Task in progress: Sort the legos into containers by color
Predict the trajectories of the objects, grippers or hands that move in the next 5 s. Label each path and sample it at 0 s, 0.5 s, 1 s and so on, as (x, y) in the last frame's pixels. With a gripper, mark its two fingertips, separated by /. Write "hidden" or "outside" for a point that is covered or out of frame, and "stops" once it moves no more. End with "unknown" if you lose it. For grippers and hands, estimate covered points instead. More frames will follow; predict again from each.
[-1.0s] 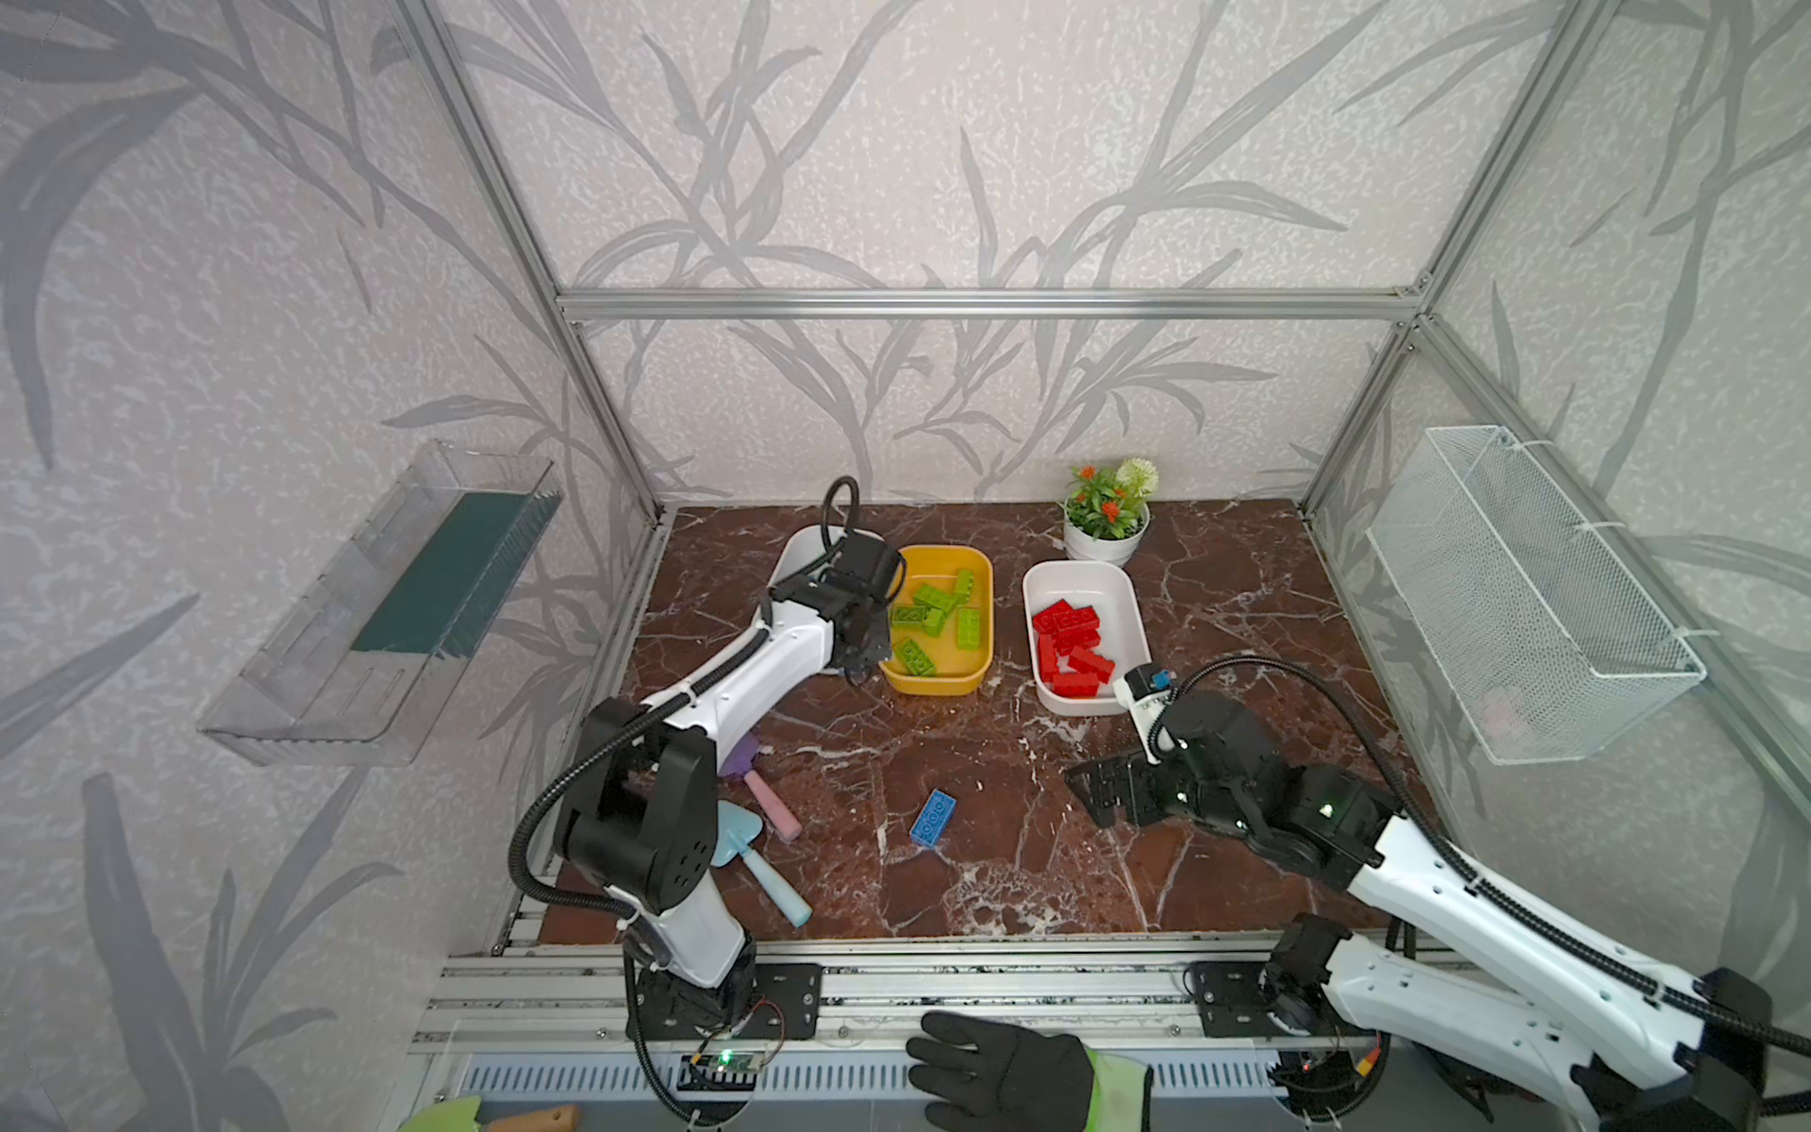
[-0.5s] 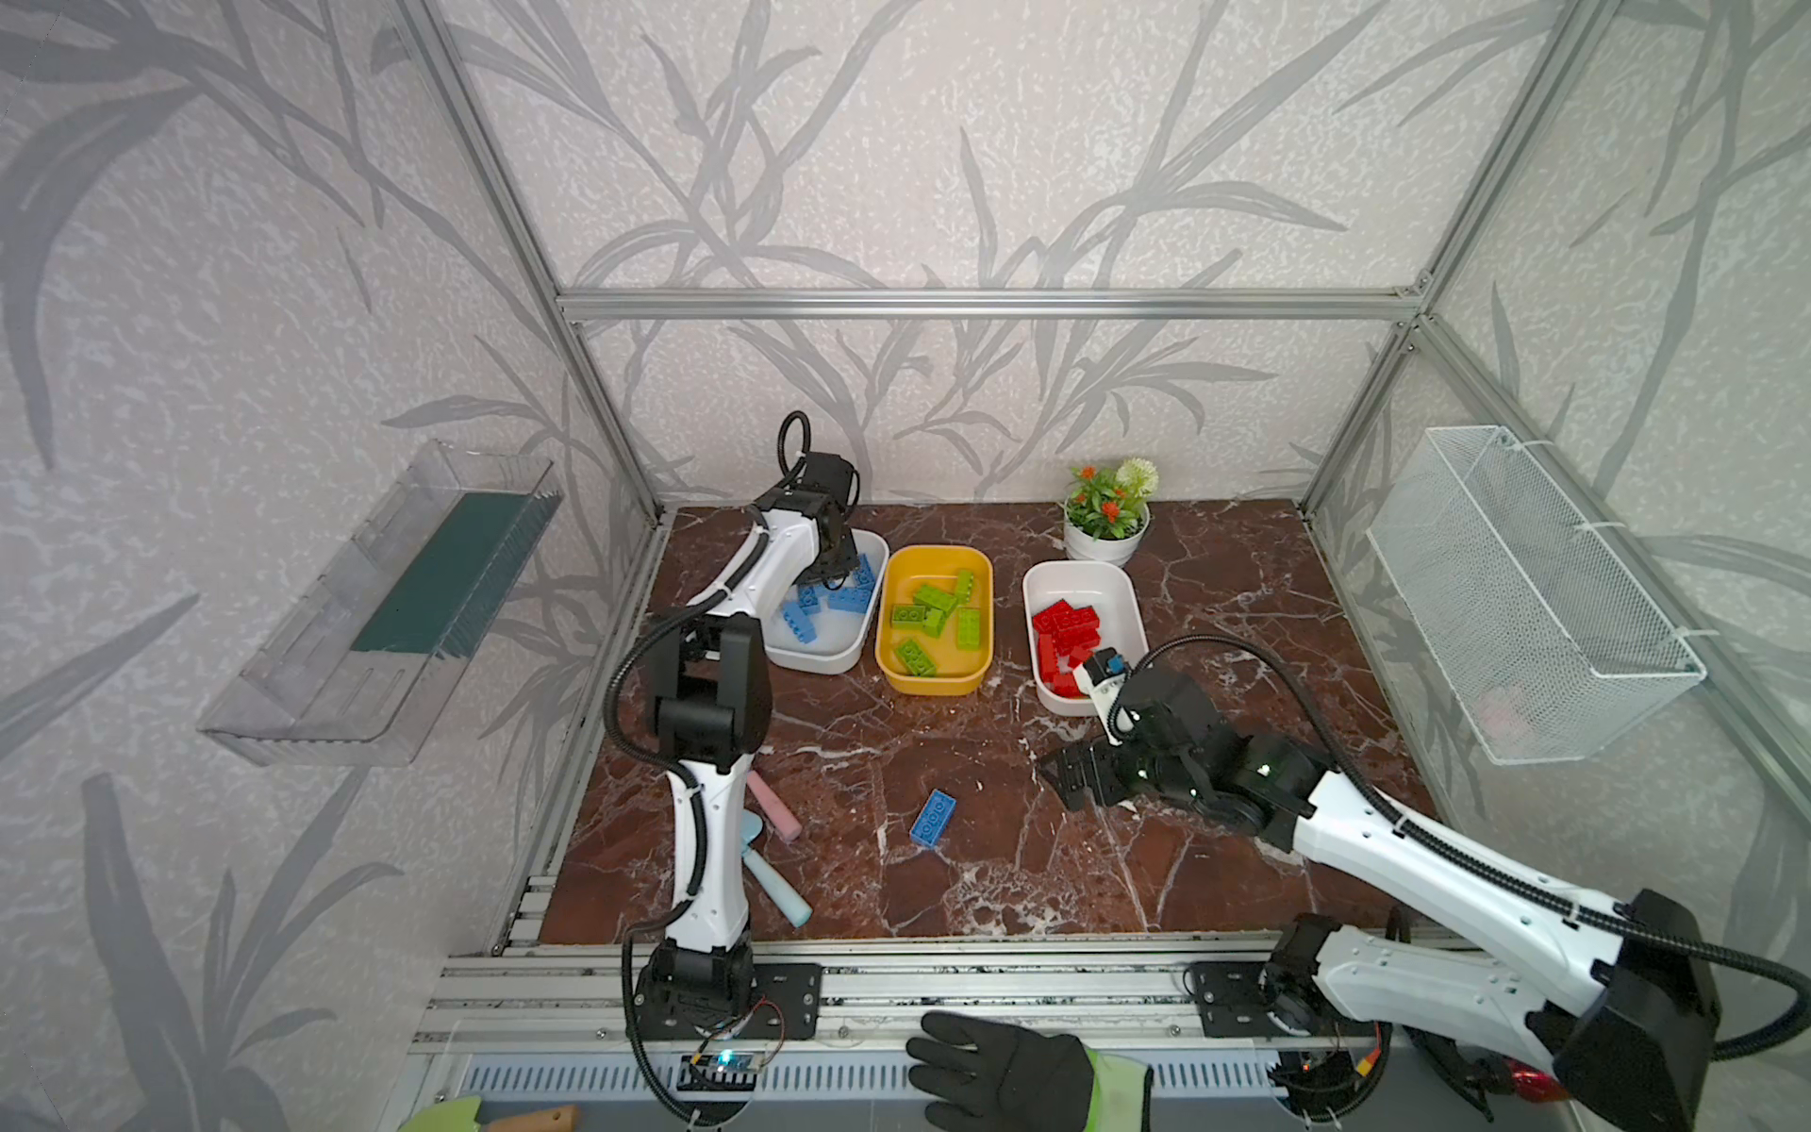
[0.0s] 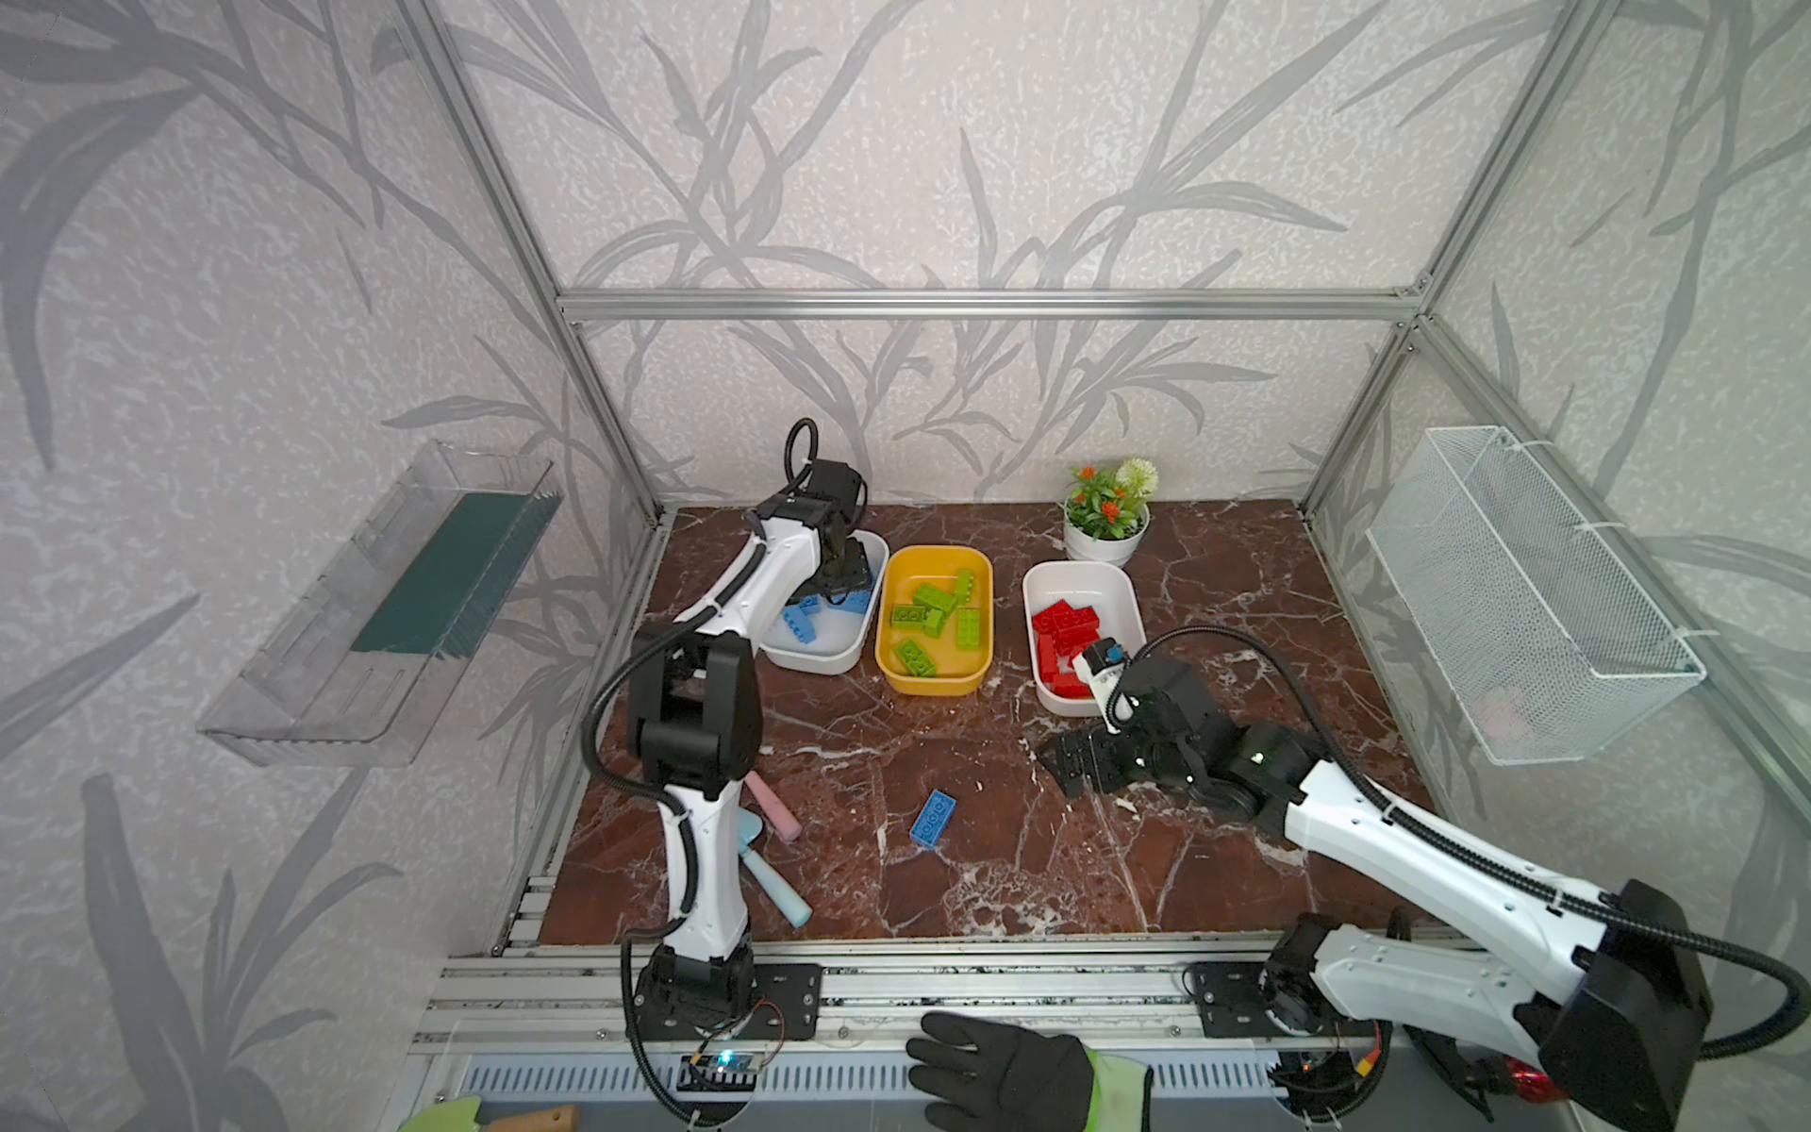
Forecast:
blue lego brick: (931, 818) (931, 818) (931, 818) (924, 801) (898, 726) hidden (844, 625) stops
robot's left gripper: (803, 590)/(854, 580) (847, 739)/(905, 739) (899, 789)/(954, 801) (910, 801)/(943, 809) (889, 714)/(911, 716) (807, 593)/(827, 589) (780, 593)/(845, 582) (728, 648)/(802, 633) (700, 670)/(775, 655) stops
robot's right gripper: (1038, 754)/(1100, 730) (1063, 760)/(1126, 737) (1081, 783)/(1144, 764) (1088, 789)/(1152, 770) (1088, 787)/(1153, 767) (1081, 773)/(1149, 750) (1085, 746)/(1155, 731) (1106, 721)/(1178, 708) (1129, 750)/(1203, 727) (1182, 699)/(1260, 693) (1172, 666)/(1244, 662)

